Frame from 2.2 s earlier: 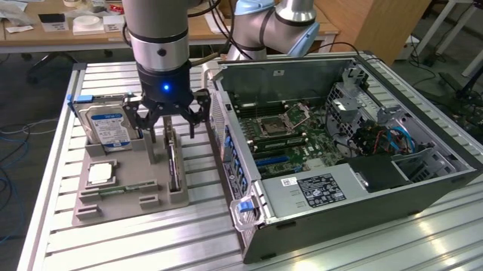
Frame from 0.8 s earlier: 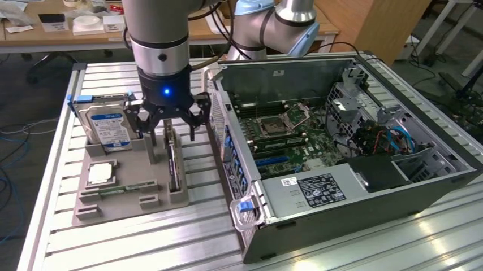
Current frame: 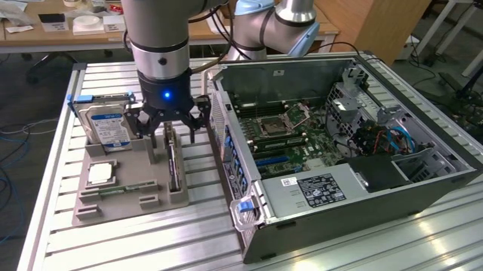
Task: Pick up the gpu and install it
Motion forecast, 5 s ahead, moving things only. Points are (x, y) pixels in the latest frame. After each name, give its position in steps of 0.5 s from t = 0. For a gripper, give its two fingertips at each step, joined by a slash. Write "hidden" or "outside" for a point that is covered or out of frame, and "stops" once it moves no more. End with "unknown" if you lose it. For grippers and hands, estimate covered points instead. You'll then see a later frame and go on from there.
gripper: (190, 141)/(156, 145) (190, 143)/(156, 147) (190, 144)/(156, 149) (190, 146)/(156, 150) (191, 147)/(157, 151) (191, 148)/(157, 152) (191, 148)/(157, 153) (191, 149)/(157, 154) (192, 149)/(158, 154) (190, 151)/(156, 156) (188, 153)/(155, 157)

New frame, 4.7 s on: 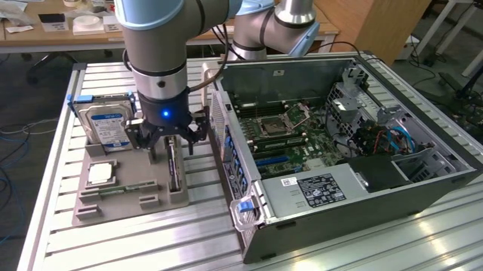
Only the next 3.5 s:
gripper: (189, 152)/(156, 156) (188, 154)/(155, 158) (188, 157)/(155, 161) (188, 160)/(156, 164) (188, 161)/(155, 166) (188, 161)/(155, 166) (186, 162)/(157, 166) (184, 163)/(160, 166)

